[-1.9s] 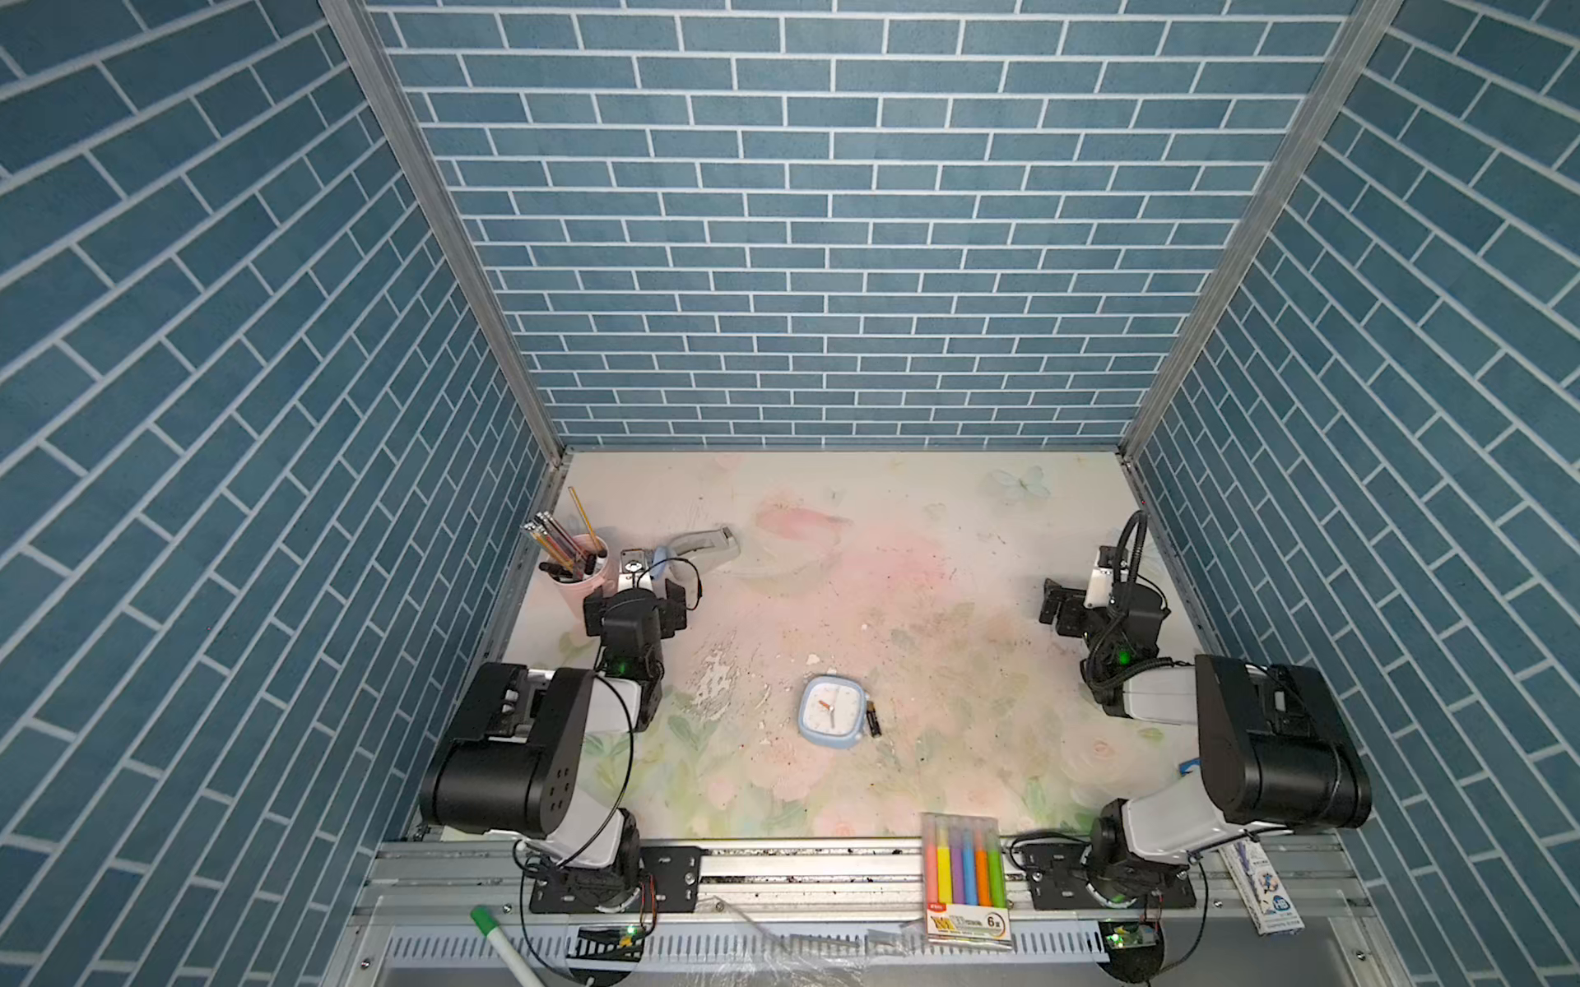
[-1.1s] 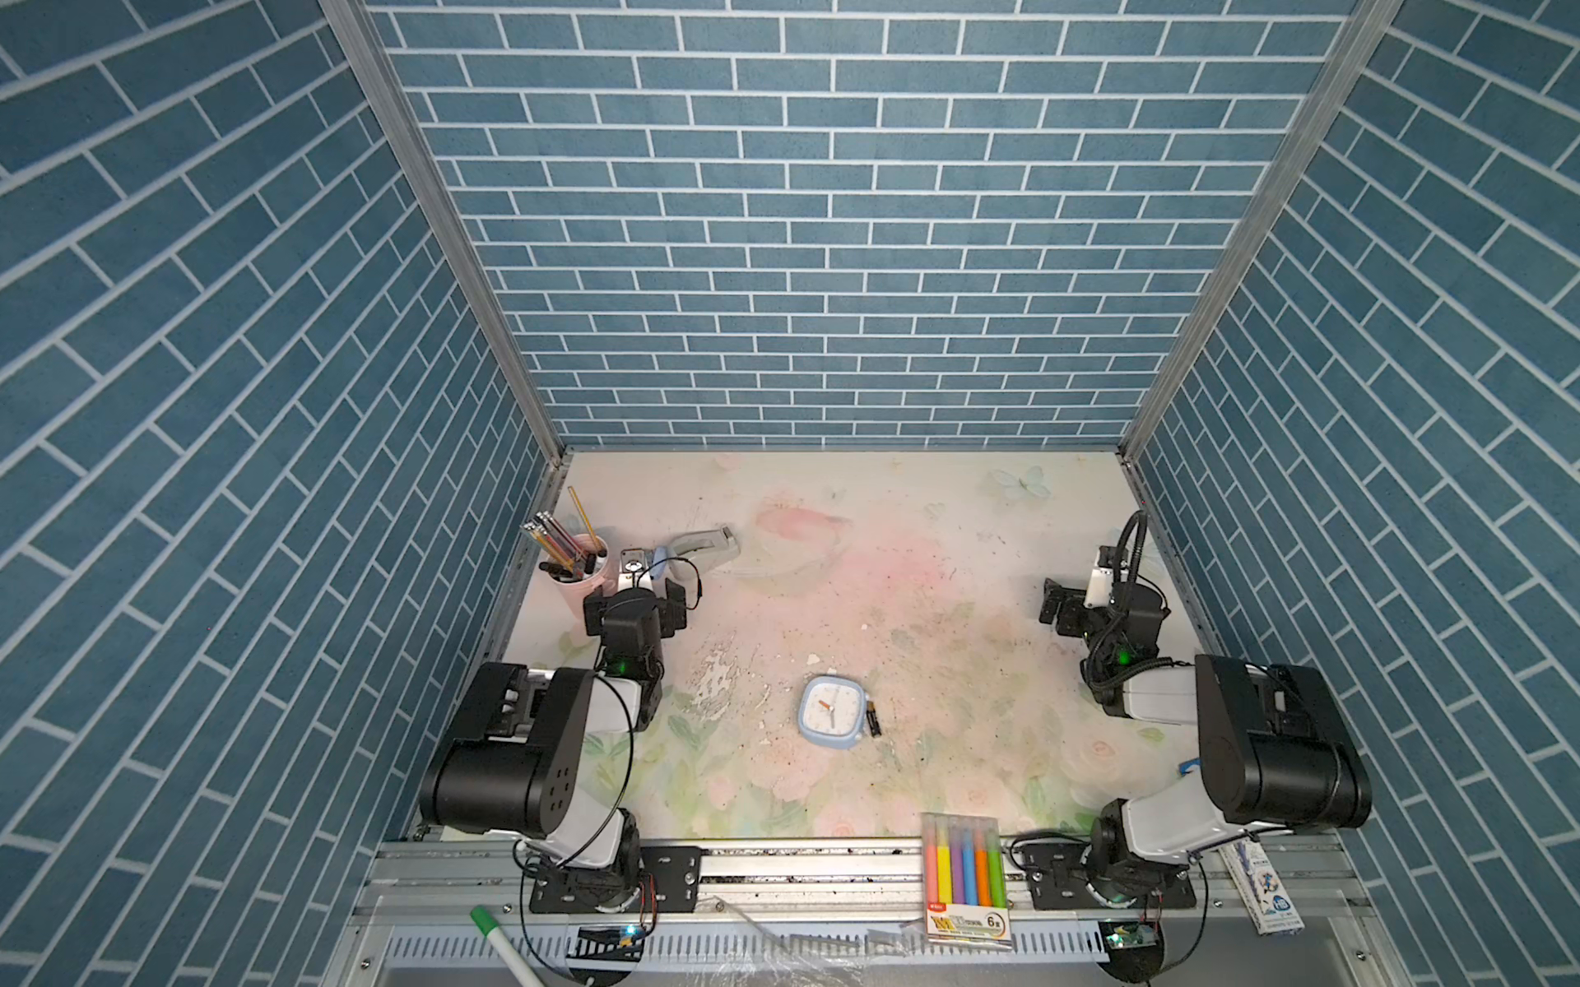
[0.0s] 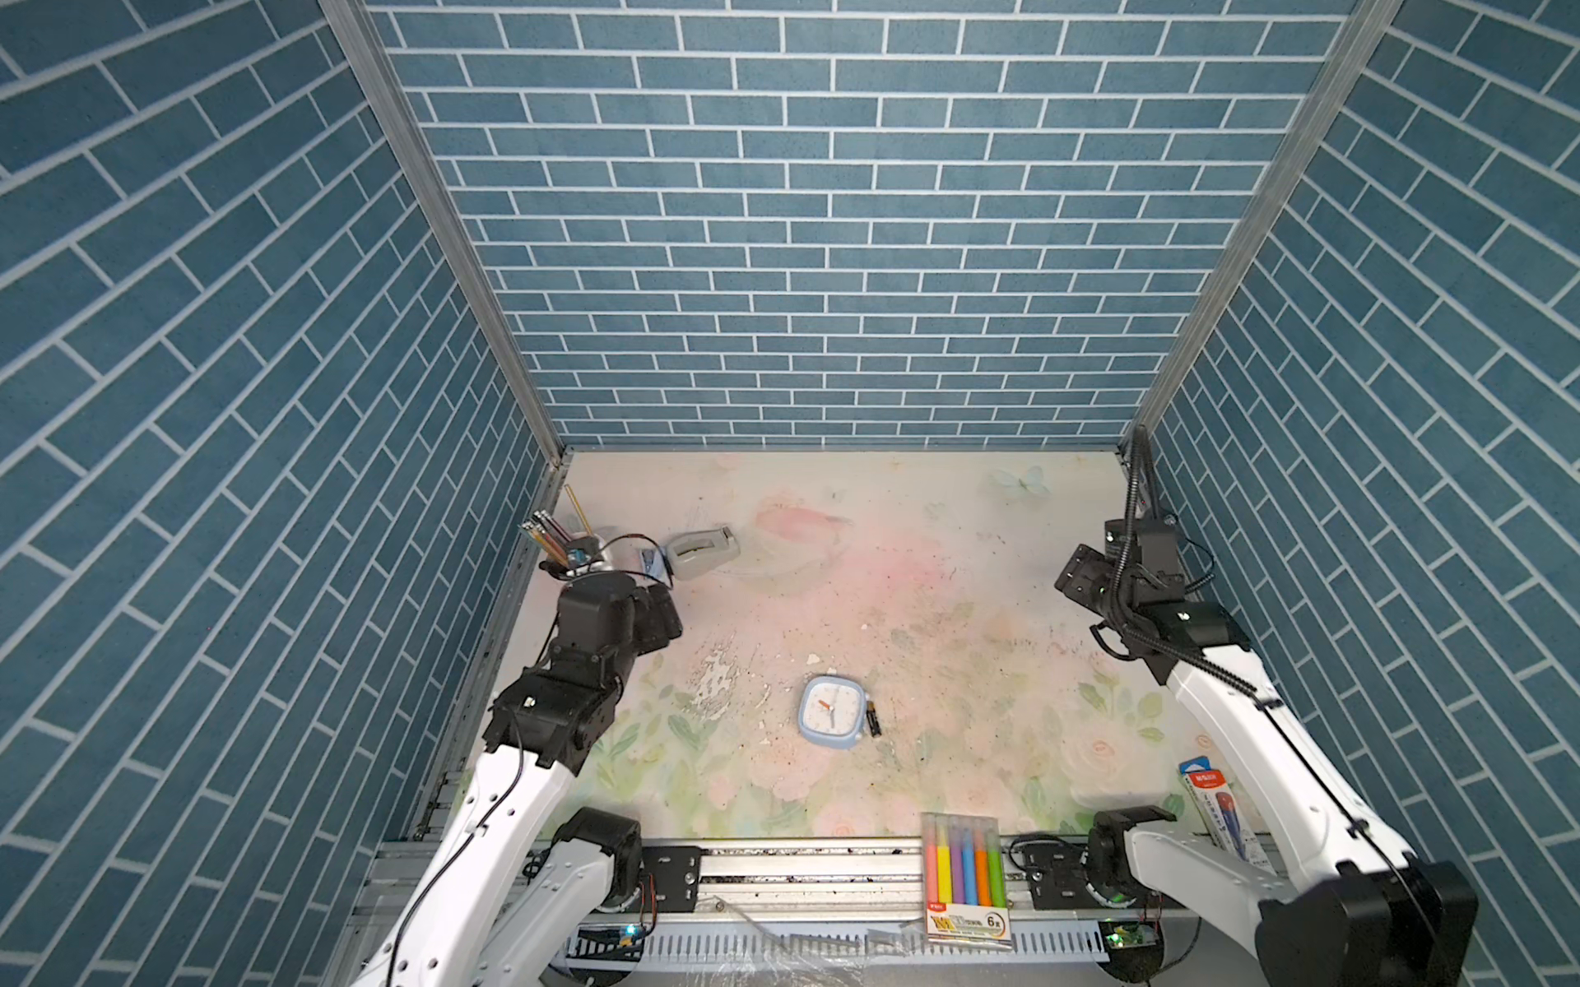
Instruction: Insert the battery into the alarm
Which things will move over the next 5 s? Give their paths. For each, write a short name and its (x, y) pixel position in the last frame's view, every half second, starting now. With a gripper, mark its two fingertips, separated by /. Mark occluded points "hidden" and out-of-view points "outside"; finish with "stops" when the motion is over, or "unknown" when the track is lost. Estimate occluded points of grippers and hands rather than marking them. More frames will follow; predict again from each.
light blue alarm clock: (832, 711) (832, 711) (834, 711) (848, 697) (872, 671) (880, 659) stops
black and copper battery: (872, 718) (872, 718) (872, 718) (880, 718) (914, 721) (951, 725) (979, 728) stops
robot's left gripper: (609, 608)/(667, 590) (767, 681)/(811, 672) (785, 737)/(830, 706) (814, 739)/(854, 698) (847, 685)/(880, 649) (843, 660)/(877, 628) (838, 663)/(874, 635) (841, 653)/(879, 629) (841, 651)/(879, 628) (837, 651)/(875, 627) (831, 656)/(865, 635)
robot's right gripper: (1074, 564)/(1119, 589) (895, 663)/(931, 668) (865, 677)/(904, 680) (863, 657)/(899, 664) (882, 644)/(914, 659) (897, 649)/(928, 668) (926, 653)/(959, 673) (991, 711)/(1028, 726) (993, 724)/(1026, 735) (937, 659)/(973, 675) (898, 645)/(927, 667)

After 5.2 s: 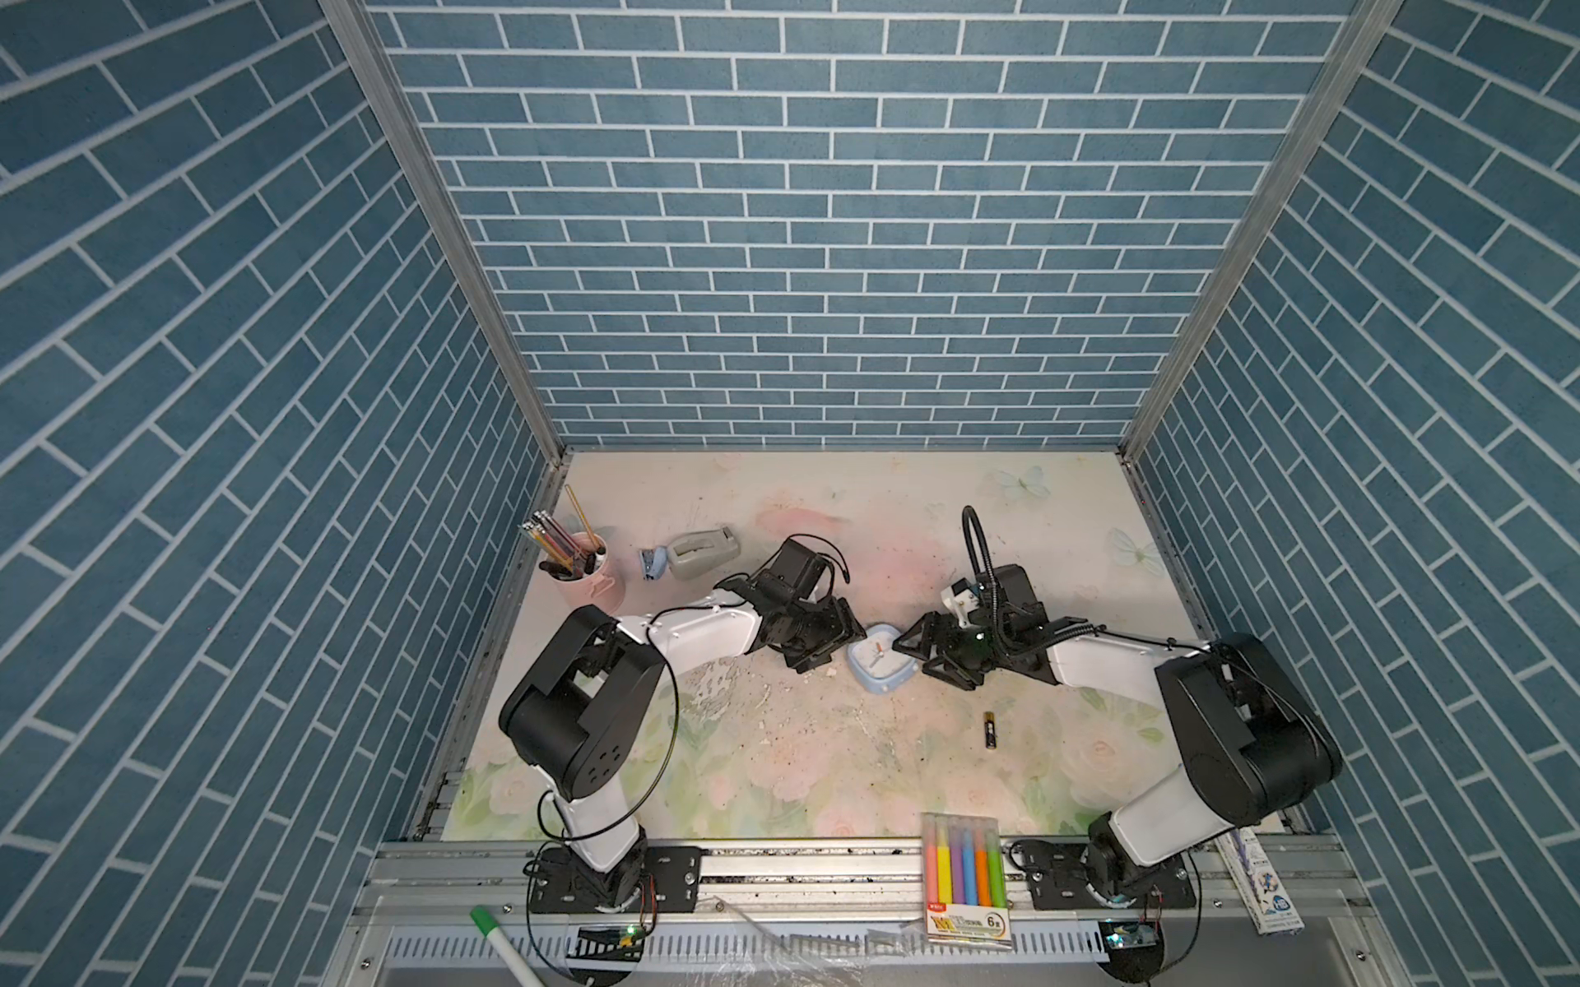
light blue alarm clock: (881, 656) (878, 656) (870, 654) (866, 646) (868, 635) (879, 616) (884, 608) (862, 612) hidden hidden (866, 607)
robot's left gripper: (832, 655)/(865, 634) (837, 655)/(863, 638) (837, 660)/(862, 643) (839, 656)/(861, 639) (838, 651)/(861, 633) (810, 598)/(844, 571) (836, 611)/(865, 573) (841, 617)/(864, 583) (846, 616)/(862, 589) (854, 611)/(868, 585) (862, 601)/(874, 577)
robot's right gripper: (894, 646)/(921, 669) (885, 644)/(907, 664) (880, 644)/(896, 661) (869, 645)/(887, 665) (872, 640)/(884, 654) (882, 608)/(901, 612) (886, 627)/(907, 612) (865, 631)/(884, 612) (863, 632)/(879, 611) (871, 629)/(887, 607) (883, 620)/(907, 594)

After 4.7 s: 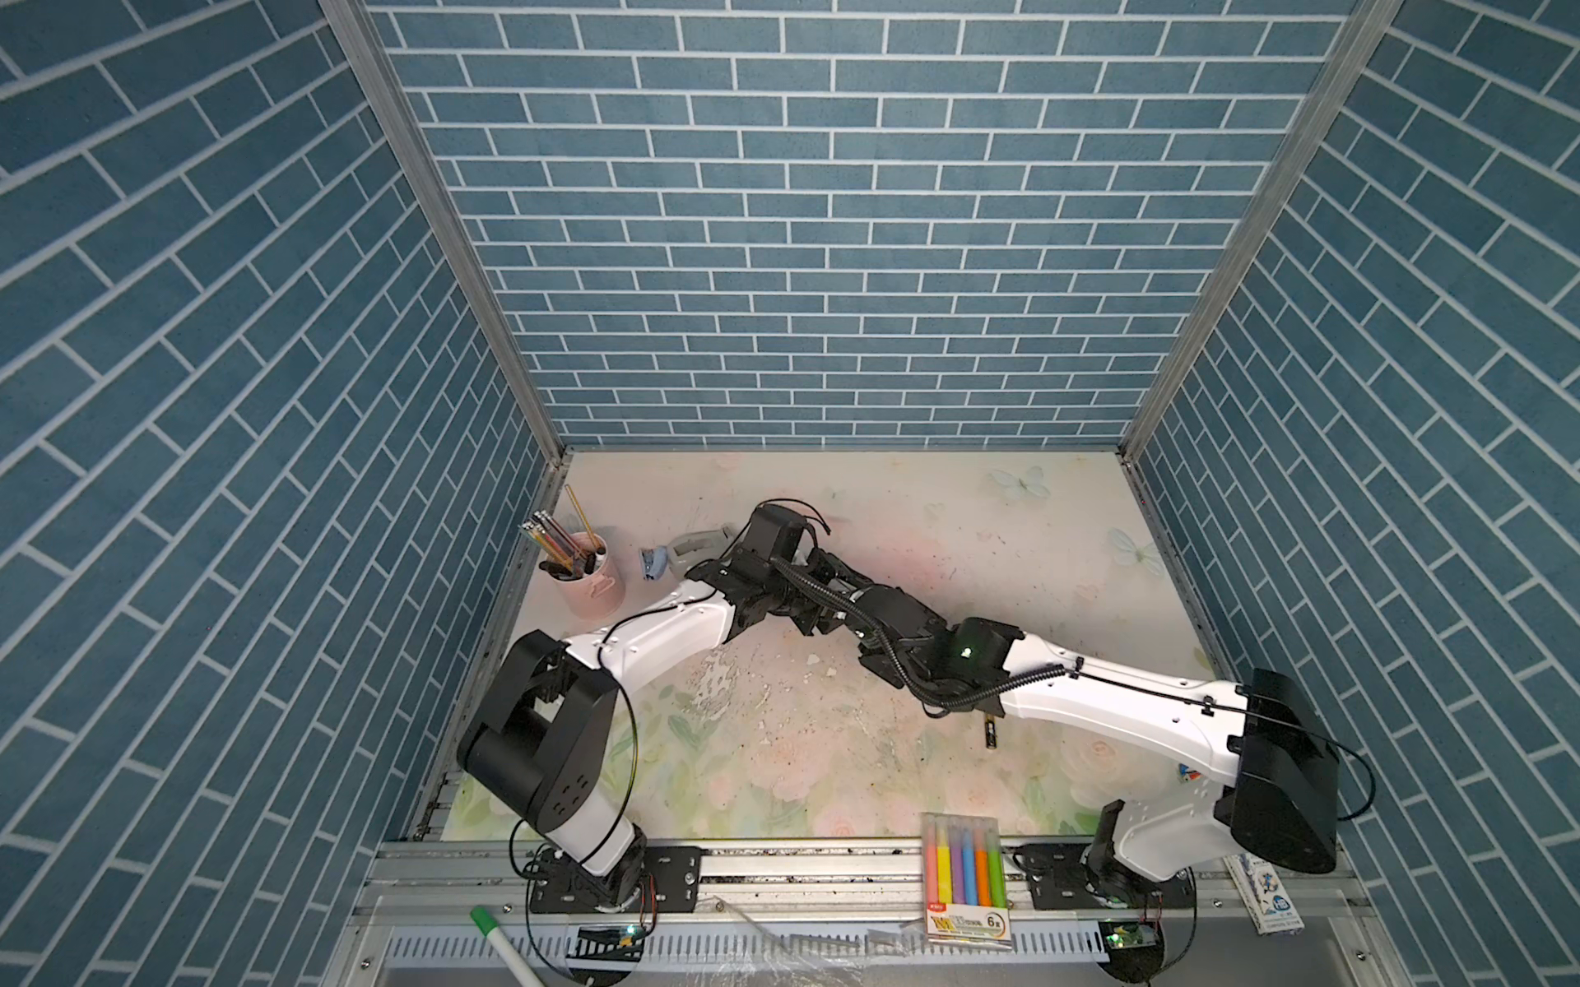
light blue alarm clock: hidden (866, 607) (880, 566) (884, 523) (881, 500) (879, 494) (877, 495) (864, 510) (839, 528) stops
white battery cover: hidden hidden (904, 553) (904, 520) (900, 495) (899, 489) (895, 489) (881, 503) (854, 518) stops
robot's left gripper: (858, 609)/(871, 583) (851, 606)/(861, 587) (856, 592)/(865, 573) (861, 536)/(862, 524) (859, 521)/(857, 511) (858, 515)/(855, 505) (860, 517)/(856, 504) (820, 518)/(830, 497) (838, 539)/(842, 523) stops
robot's right gripper: (877, 626)/(893, 605) (889, 595)/(927, 566) (937, 523)/(992, 528) (914, 497)/(931, 527) (912, 490)/(915, 511) (896, 496)/(898, 515) (893, 497)/(894, 508) (882, 518)/(885, 528) (855, 531)/(858, 539) stops

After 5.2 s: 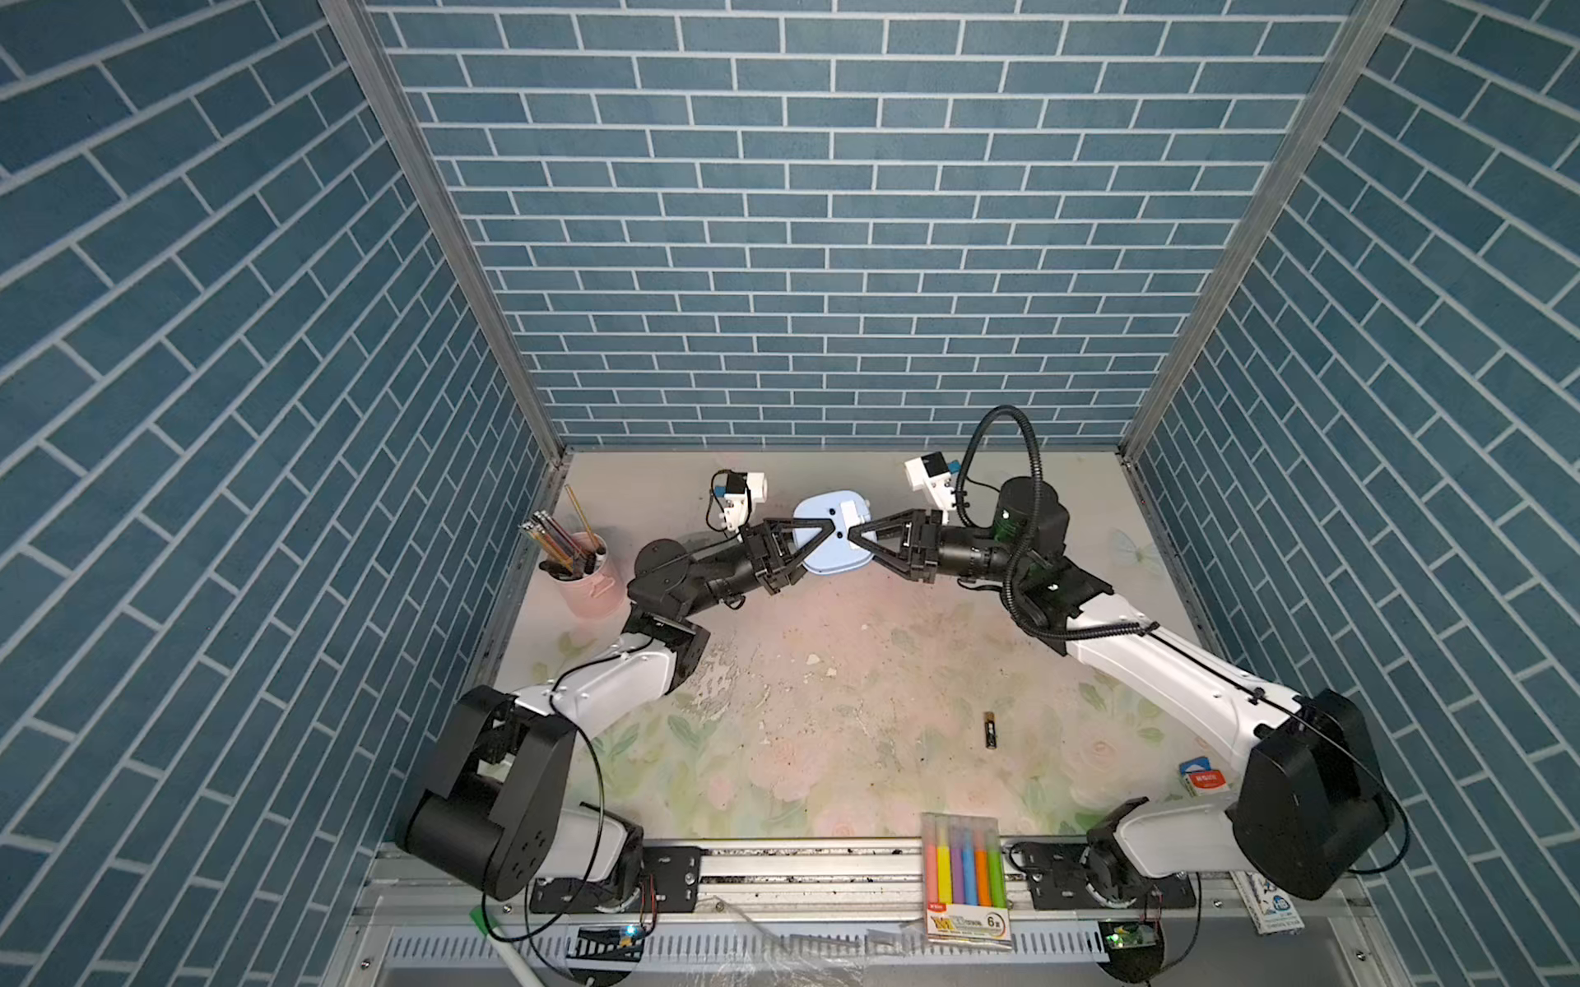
light blue alarm clock: (832, 531) (822, 580) (832, 582) (836, 583) (838, 586) (839, 587) (842, 585) (839, 586) (835, 598) (831, 612) (831, 616)
white battery cover: (849, 521) (839, 575) (849, 580) (853, 580) (855, 581) (857, 585) (859, 582) (856, 583) (852, 596) (860, 619) (888, 658)
robot's left gripper: (833, 534)/(831, 526) (816, 585)/(823, 574) (829, 589)/(834, 578) (832, 588)/(837, 577) (833, 589)/(838, 578) (836, 593)/(842, 582) (837, 590)/(843, 580) (835, 589)/(841, 579) (830, 604)/(838, 593) (823, 615)/(835, 605) (826, 620)/(851, 624)
robot's right gripper: (853, 532)/(855, 540) (891, 546)/(914, 560) (865, 559)/(880, 571) (854, 564)/(867, 574) (854, 568)/(869, 576) (858, 560)/(873, 566) (854, 569)/(869, 575) (851, 572)/(863, 576) (839, 576)/(846, 580) (876, 592)/(896, 598) (878, 613)/(906, 619)

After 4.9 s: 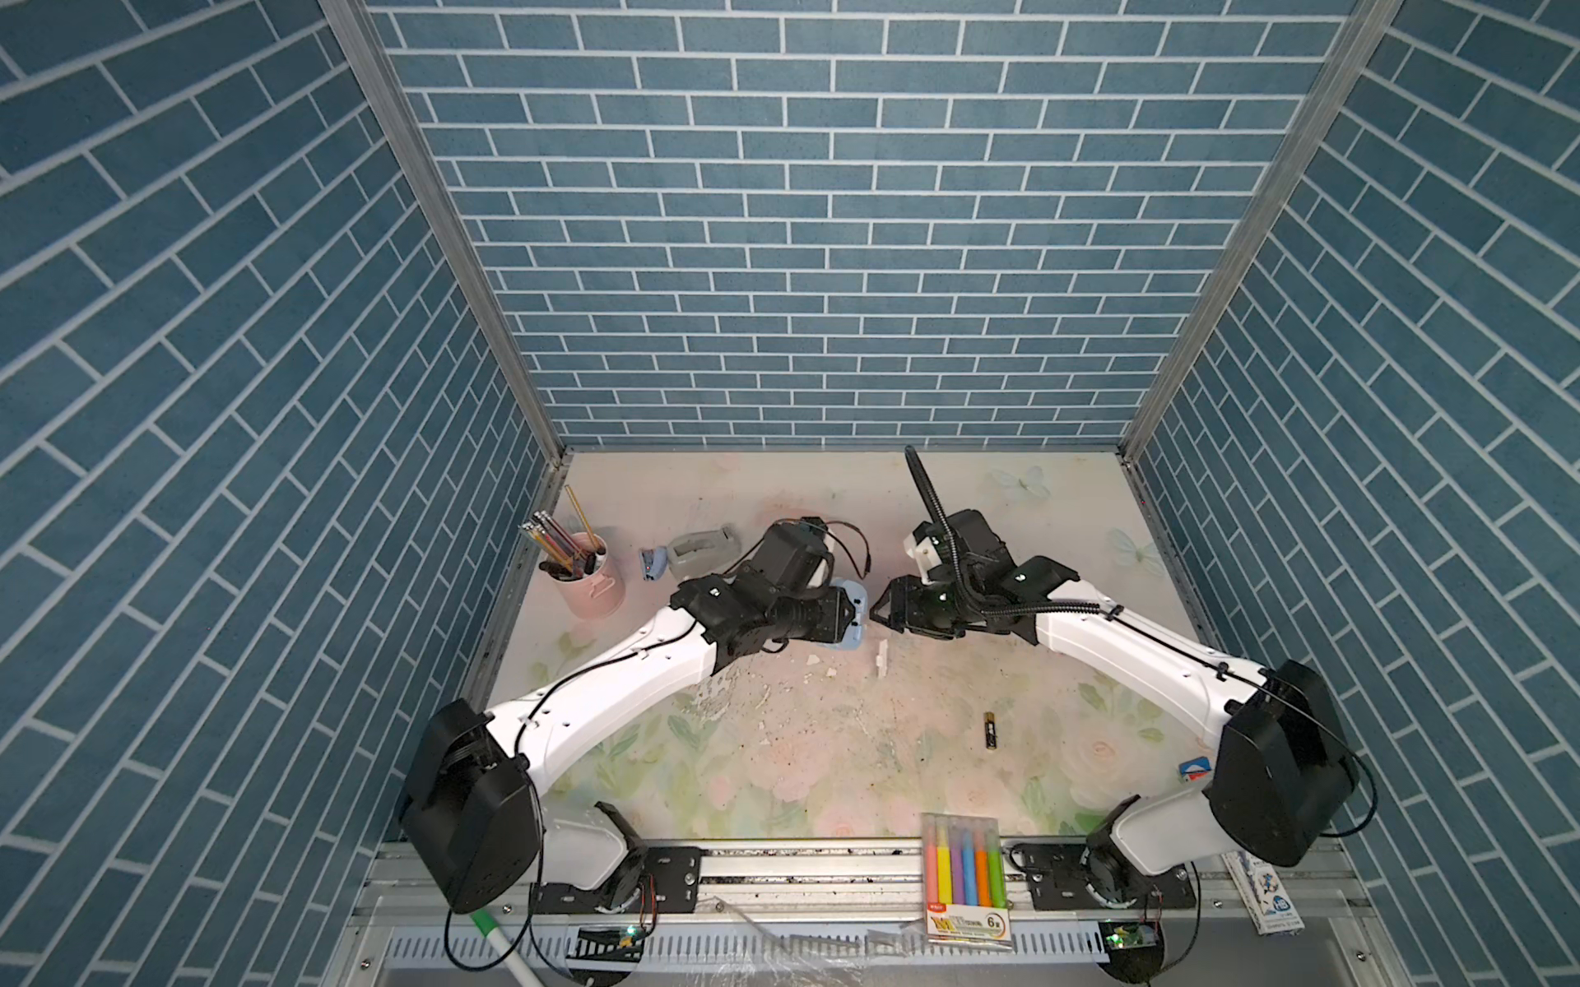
light blue alarm clock: (839, 614) (797, 624) (839, 632) (839, 651) (840, 662) stops
black and copper battery: (990, 730) (990, 730) (990, 730) (990, 730) (990, 730) (989, 730) (987, 730) (941, 654) (881, 632) (876, 644) (869, 654)
white battery cover: (881, 656) (913, 664) stops
robot's left gripper: (828, 610)/(852, 612) (794, 624)/(818, 625) (833, 634)/(847, 625) (836, 651)/(849, 641) (832, 668)/(846, 658) stops
robot's right gripper: (873, 613)/(900, 619) (899, 618)/(926, 625) (900, 616)/(926, 624) (915, 633)/(943, 643) (978, 705)/(1008, 713) (976, 721)/(997, 726) (987, 725)/(992, 726) (940, 649)/(945, 651) (882, 625)/(886, 626) (875, 639)/(879, 640) (868, 648)/(872, 649)

